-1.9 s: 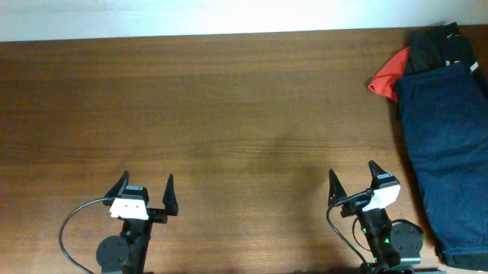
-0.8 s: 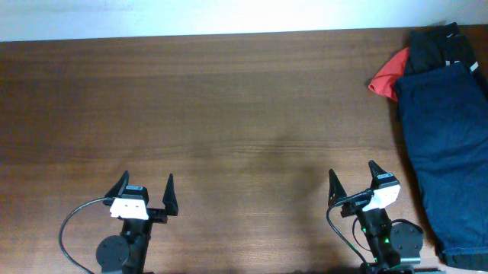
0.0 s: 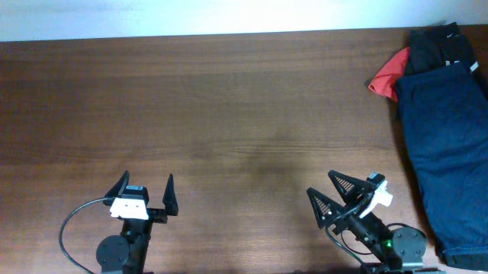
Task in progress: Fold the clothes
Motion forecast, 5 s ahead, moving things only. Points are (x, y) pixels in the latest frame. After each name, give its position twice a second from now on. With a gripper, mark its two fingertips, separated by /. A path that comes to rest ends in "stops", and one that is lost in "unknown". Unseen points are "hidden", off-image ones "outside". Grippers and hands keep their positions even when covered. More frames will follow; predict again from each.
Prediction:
navy blue shorts: (451, 156) (451, 156) (451, 156) (451, 156) (451, 156) (451, 156) (436, 147) (288, 135) (252, 133) (252, 133) (265, 128)
right gripper: (309, 190)/(330, 172) (341, 138)/(367, 126) (373, 86)/(403, 81) (384, 97)/(414, 90) (391, 99)/(416, 91) (396, 98)/(411, 93) (393, 77)/(402, 75) (217, 130)/(226, 121) (238, 153)/(246, 135) (312, 165)/(320, 140) (339, 142)/(342, 136)

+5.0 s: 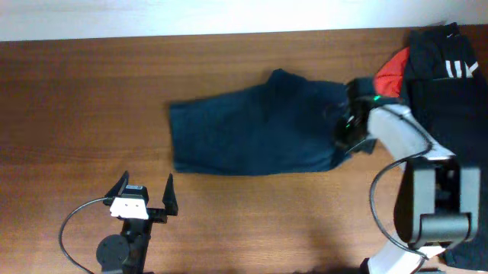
navy blue shorts: (265, 128) (283, 128) (283, 128) (283, 128) (283, 128) (282, 128) (275, 130) (245, 135) (215, 140) stops
left gripper: (127, 171)/(171, 174) (127, 171)/(171, 174) (127, 171)/(171, 174) (136, 152)/(180, 163) (195, 131)/(206, 153) (199, 140)/(208, 156) (192, 147)/(198, 155) (148, 127)/(158, 139) (104, 108)/(119, 124) (131, 137)/(143, 153) (131, 141)/(136, 150)
right gripper: (339, 142)/(342, 136) (286, 124)/(288, 103) (353, 116)/(363, 88) (359, 115)/(376, 92) (361, 115)/(381, 93) stops

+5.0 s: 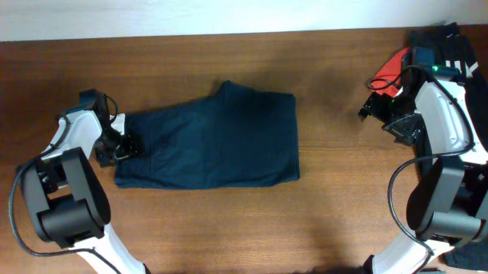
navy blue shorts: (213, 140) (216, 137) (271, 137) (223, 145) (250, 149) (248, 146) (245, 143) (247, 143) (252, 145) (257, 148) (264, 155)
left gripper: (131, 141)/(136, 150) (140, 119)/(143, 124) (222, 119)/(225, 124) (201, 112)/(205, 116) (231, 122)/(236, 125) (243, 122)/(248, 125) (256, 122)/(260, 125) (264, 132)/(270, 137) (269, 149)/(278, 155) (275, 166)/(287, 173) (288, 140)/(302, 151)

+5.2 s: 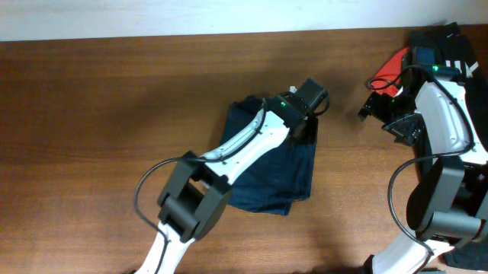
navy blue shorts: (267, 158) (263, 158) (230, 149) (137, 124) (108, 92) (118, 71) (102, 80) (56, 96) (75, 75) (74, 70) (74, 69)
left gripper: (294, 128)/(308, 141) (230, 110)/(243, 129) (191, 125)/(199, 145) (101, 134)/(105, 147) (90, 121)/(93, 129) (117, 98)/(119, 108) (96, 108)/(99, 117) (56, 127)/(58, 136) (73, 108)/(77, 118) (73, 109)/(81, 127) (79, 96)/(92, 118)

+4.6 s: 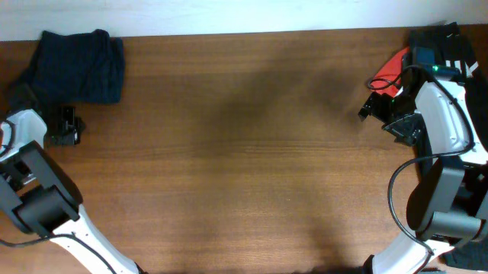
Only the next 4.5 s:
left gripper: (72, 109)/(82, 129) (82, 92)/(96, 114) (82, 77)/(100, 98) (86, 83)/(106, 97) (130, 163)/(158, 164) (129, 176)/(169, 175) (123, 173)/(168, 173) stops
right gripper: (360, 115)/(381, 93) (360, 115)/(381, 93) (360, 115)/(381, 93) (360, 115)/(381, 93) (360, 115)/(381, 93) (360, 115)/(381, 93) (360, 115)/(381, 93) (361, 114)/(382, 92) (386, 128)/(423, 119) (357, 153)/(395, 150)

